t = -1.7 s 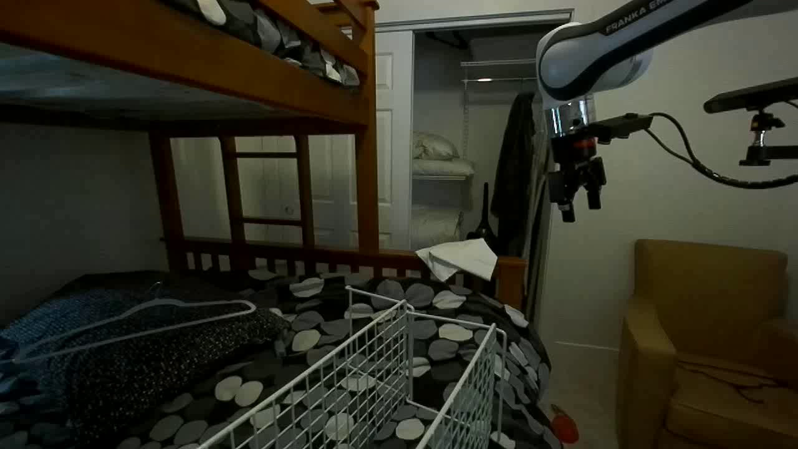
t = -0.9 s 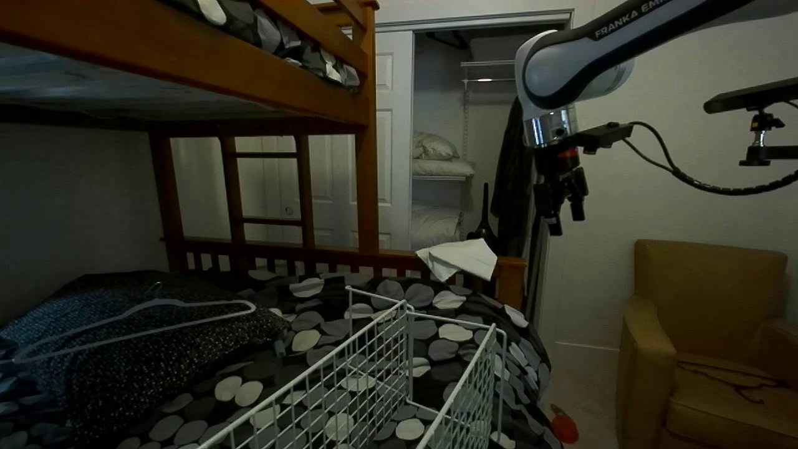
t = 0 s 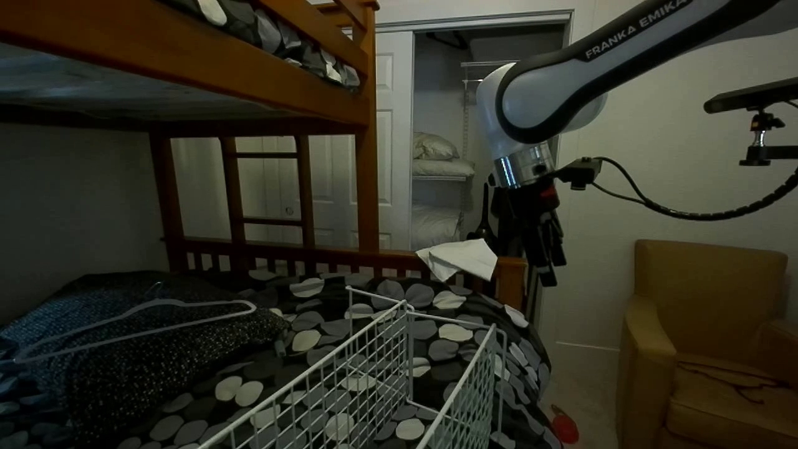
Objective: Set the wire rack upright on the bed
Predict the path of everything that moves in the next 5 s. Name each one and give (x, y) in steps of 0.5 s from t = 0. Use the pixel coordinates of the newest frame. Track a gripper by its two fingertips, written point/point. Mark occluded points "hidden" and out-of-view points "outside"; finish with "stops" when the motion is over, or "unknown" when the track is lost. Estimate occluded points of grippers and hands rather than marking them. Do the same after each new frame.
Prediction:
white wire rack: (369, 402) (369, 402) (369, 402) (369, 402) (368, 402) (366, 402) (362, 401) (346, 398) (323, 394) (303, 390) (286, 385)
gripper: (560, 265)/(552, 284) (556, 264)/(548, 284) (535, 276)/(527, 295) (530, 288)/(524, 308) (525, 317)/(523, 343) (499, 352)/(497, 390) (480, 365)/(475, 408) (457, 348)/(446, 392) (426, 331)/(410, 373) (395, 317)/(378, 356) (367, 297)/(350, 334)

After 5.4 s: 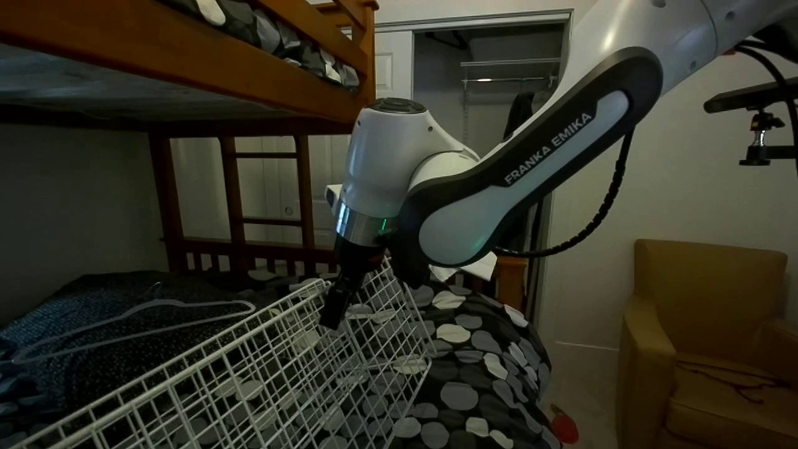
white wire rack: (273, 380) (261, 377) (262, 377) (249, 371) (228, 361) (221, 357) (225, 351) (235, 348) stops
gripper: (352, 294)/(335, 326) (345, 287)/(328, 317) (351, 285)/(332, 312) (340, 278)/(320, 303) (314, 261)/(290, 291) (300, 267)/(279, 291) (300, 261)/(278, 280) (307, 252)/(276, 267) (320, 252)/(283, 263) (335, 243)/(303, 257) (348, 235)/(316, 253)

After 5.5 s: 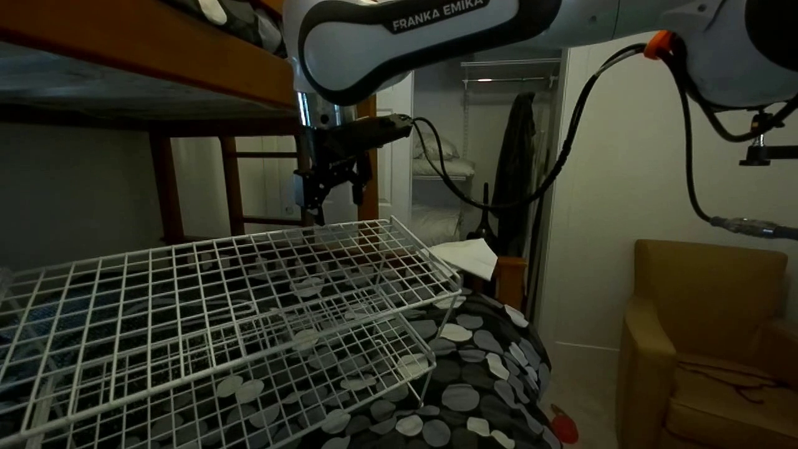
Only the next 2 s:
gripper: (358, 204)/(322, 223) (367, 203)/(334, 222) (358, 196)/(321, 213) (362, 155)/(319, 168) (397, 115)/(355, 126)

